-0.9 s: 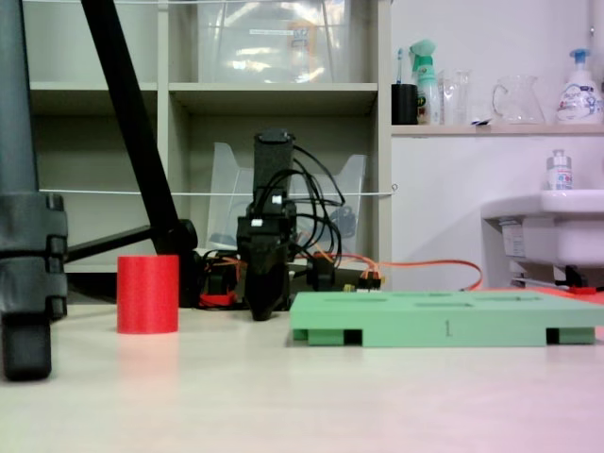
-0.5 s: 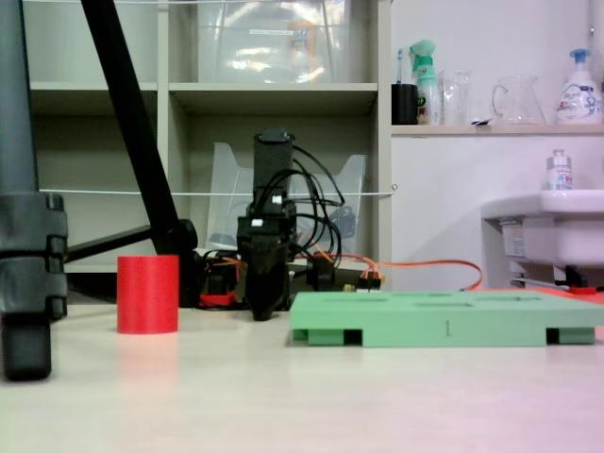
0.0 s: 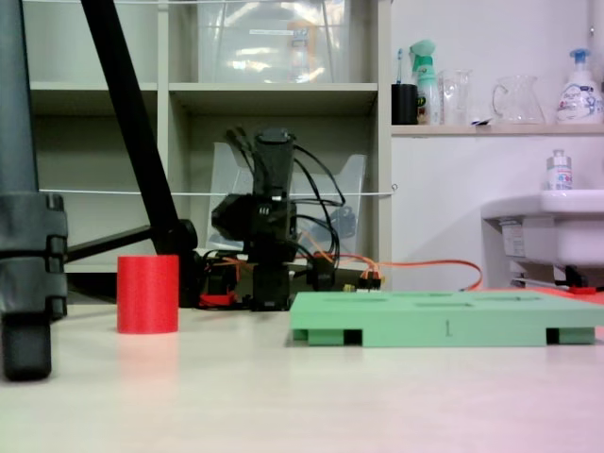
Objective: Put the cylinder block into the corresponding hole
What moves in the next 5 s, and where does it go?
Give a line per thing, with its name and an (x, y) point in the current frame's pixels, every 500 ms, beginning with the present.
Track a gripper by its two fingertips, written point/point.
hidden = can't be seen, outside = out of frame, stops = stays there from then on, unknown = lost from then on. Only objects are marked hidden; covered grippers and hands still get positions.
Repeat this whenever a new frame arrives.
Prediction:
red cylinder block: (148, 294) (148, 294) (144, 293) (145, 294) (250, 253) (327, 237) (351, 260) (352, 281) (352, 292) stops
gripper: (225, 226)/(265, 229) (184, 277)/(241, 273) (118, 265)/(174, 262) (110, 291)/(158, 288) (173, 219)/(227, 216) (325, 221)/(373, 217) (330, 254)/(379, 249) (332, 276)/(381, 271) (315, 233)/(371, 243) (292, 183)/(305, 225) (248, 289)/(254, 317)

